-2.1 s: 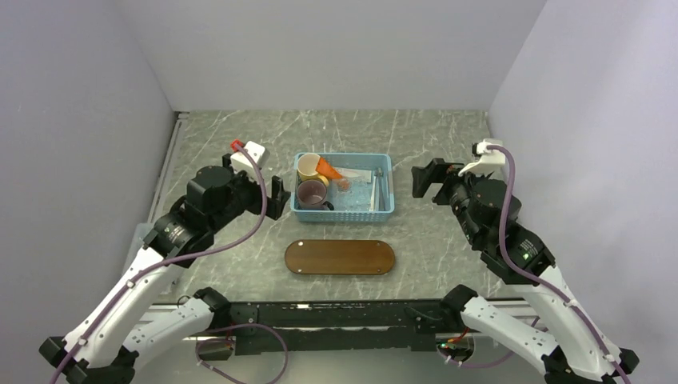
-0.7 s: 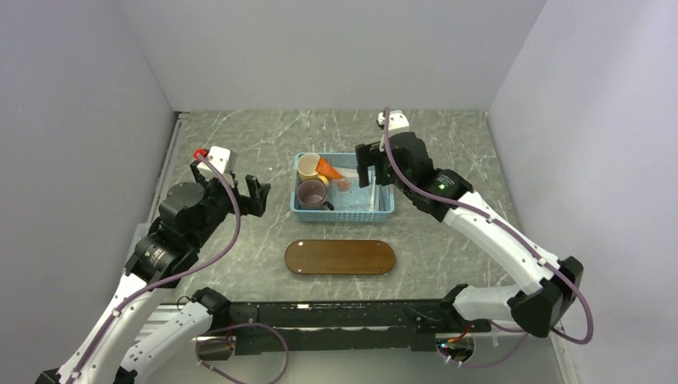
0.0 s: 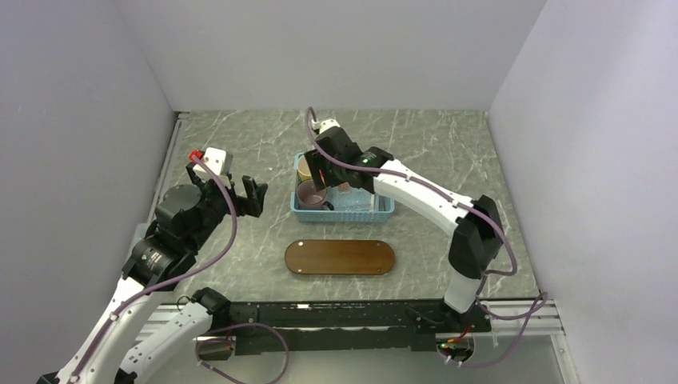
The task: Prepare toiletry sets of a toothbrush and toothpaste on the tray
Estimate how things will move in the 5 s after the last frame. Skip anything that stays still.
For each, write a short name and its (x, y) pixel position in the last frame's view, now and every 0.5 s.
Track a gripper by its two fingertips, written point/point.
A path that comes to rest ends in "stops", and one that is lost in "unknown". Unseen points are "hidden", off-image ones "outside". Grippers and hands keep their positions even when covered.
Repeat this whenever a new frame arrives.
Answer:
purple mug: (312, 195) (312, 195) (312, 195) (312, 195) (312, 196) (312, 194) (313, 187) (329, 189) (359, 214) (373, 237) (377, 248)
robot's right gripper: (317, 181)/(338, 173) (319, 192)/(330, 188) (319, 191)/(328, 188) (321, 193)/(328, 192) (324, 194)/(326, 194) (324, 194)/(326, 193) (325, 180)/(327, 179) (340, 180)/(342, 179) (373, 207)/(375, 206) (388, 235)/(390, 234) (387, 242)/(389, 241)

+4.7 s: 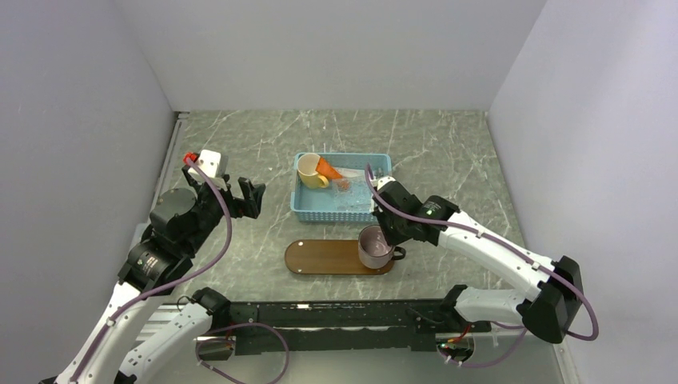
robot's right gripper: (387, 238)/(389, 237) (387, 242)/(390, 241) (390, 243)/(392, 242) (391, 244)/(393, 243) (390, 242)/(392, 241) (388, 242)/(395, 240) (383, 228)/(397, 225) (369, 196)/(385, 193) (351, 194)/(363, 192) stops

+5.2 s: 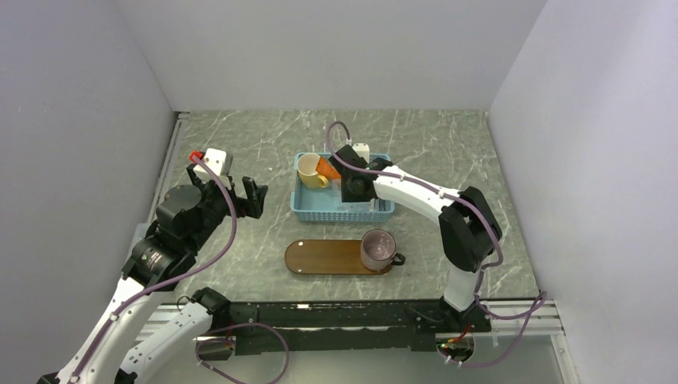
clear toothbrush holder: (353, 194) (354, 194) (355, 185) (354, 179) (342, 185) (333, 213) (334, 235) (339, 246) (341, 250) stops
robot's right gripper: (349, 198)/(358, 198) (352, 197)/(355, 197) (353, 191)/(356, 190) (358, 176)/(360, 176) (340, 183)/(343, 183) (329, 211)/(332, 211) (336, 236)/(339, 236) (338, 245)/(341, 245) (340, 249)/(342, 249) stops

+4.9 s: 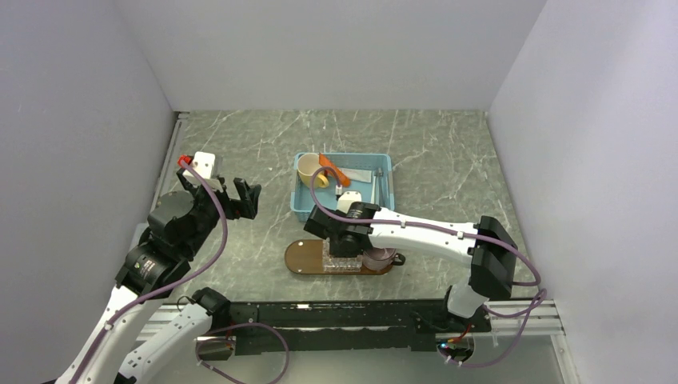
robot's left gripper: (224, 178)/(259, 185) (224, 178)/(259, 185) (224, 178)/(259, 185) (224, 178)/(259, 185) (224, 178)/(259, 185) (242, 179)/(275, 185) (267, 168)/(298, 172) (282, 167)/(304, 167) (294, 179)/(308, 172) (295, 184)/(306, 173) (301, 180)/(311, 169)
robot's right gripper: (341, 252)/(344, 252) (341, 252)/(344, 252) (340, 253)/(345, 253) (341, 253)/(348, 253) (340, 247)/(349, 247) (349, 226)/(359, 226) (373, 209)/(381, 208) (378, 219)/(386, 218) stops

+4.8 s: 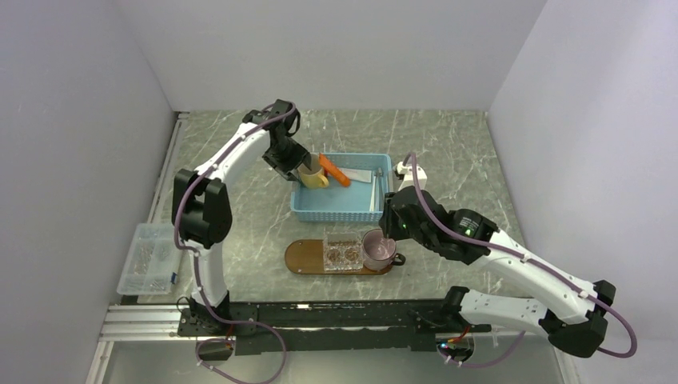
yellow mug: (311, 171) (312, 172) (314, 171) (315, 168) (309, 159) (297, 173) (289, 207) (291, 225) (294, 239) (298, 243) (301, 246)
robot's left gripper: (299, 181)/(310, 170) (303, 181)/(309, 175) (307, 178)/(307, 178) (306, 174)/(307, 174) (298, 164)/(298, 164) (283, 172)/(283, 172) (275, 206)/(276, 206) (277, 224)/(278, 224) (282, 233)/(282, 233) (287, 237)/(287, 238) (291, 239)/(291, 239)

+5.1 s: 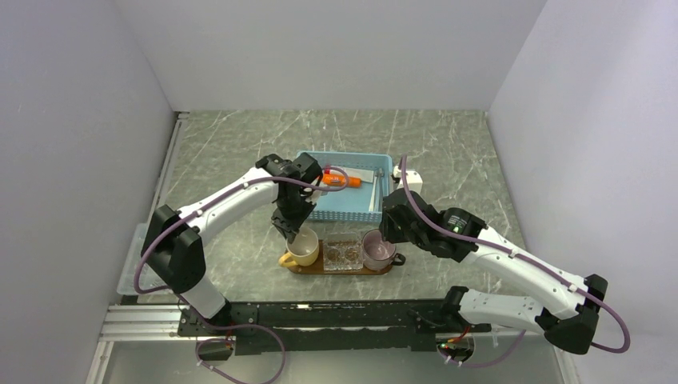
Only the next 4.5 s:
robot's left gripper: (291, 241)/(291, 241) (290, 242)/(292, 243) (288, 241)/(295, 245) (291, 227)/(302, 233) (290, 206)/(306, 216) (272, 188)/(296, 200) (256, 186)/(287, 199) (255, 194)/(285, 207) stops
robot's right gripper: (381, 227)/(388, 226) (381, 227)/(387, 227) (381, 227)/(388, 227) (381, 228)/(388, 227) (375, 221)/(384, 220) (362, 195)/(378, 193) (342, 181)/(358, 177) (336, 190)/(352, 180) (333, 184)/(348, 172) (334, 188)/(347, 177)

